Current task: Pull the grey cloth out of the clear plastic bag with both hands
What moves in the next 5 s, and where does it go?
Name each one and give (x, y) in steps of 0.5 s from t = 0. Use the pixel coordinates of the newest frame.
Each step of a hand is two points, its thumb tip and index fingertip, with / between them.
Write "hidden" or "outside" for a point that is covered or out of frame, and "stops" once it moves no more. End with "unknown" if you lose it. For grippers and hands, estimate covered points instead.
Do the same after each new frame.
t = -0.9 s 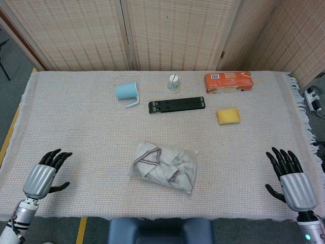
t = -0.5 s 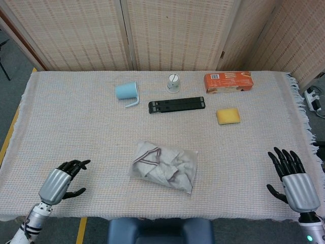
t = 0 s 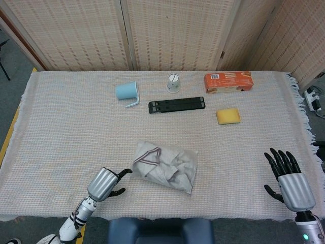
left robot hand: (125, 189)/(132, 172) (132, 182)/(137, 168) (137, 177)/(141, 169) (140, 174)/(142, 169) (142, 180)/(144, 176) (141, 180)/(142, 176) (140, 180)/(142, 176) (140, 180)/(142, 175) (139, 178)/(140, 174) (137, 176)/(138, 171) (134, 174)/(136, 169)
right robot hand: (265, 186)/(265, 153) (265, 185)/(264, 152) (265, 185)/(265, 152) (265, 185)/(264, 151) (244, 186)/(238, 162) (225, 183)/(221, 169) (210, 178)/(208, 170) (199, 177)/(198, 166) (195, 180)/(193, 163) (191, 185)/(191, 166) (190, 181)/(190, 166)

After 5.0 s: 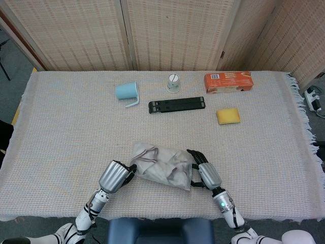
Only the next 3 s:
clear plastic bag: (160, 166) (160, 163) (146, 153) (129, 146) (118, 145) (122, 149) (121, 149)
grey cloth with striped trim: (161, 166) (162, 164) (177, 161) (198, 159) (215, 158) stops
left robot hand: (134, 174)/(136, 169) (130, 169)/(132, 164) (115, 157)/(116, 152) (97, 150)/(97, 144) (86, 151)/(87, 144) (95, 173)/(100, 145) (72, 181)/(72, 150)
right robot hand: (190, 181)/(190, 166) (197, 173)/(198, 170) (220, 163)/(221, 160) (246, 153)/(247, 149) (260, 148)/(261, 137) (265, 167)/(268, 135) (269, 179)/(272, 144)

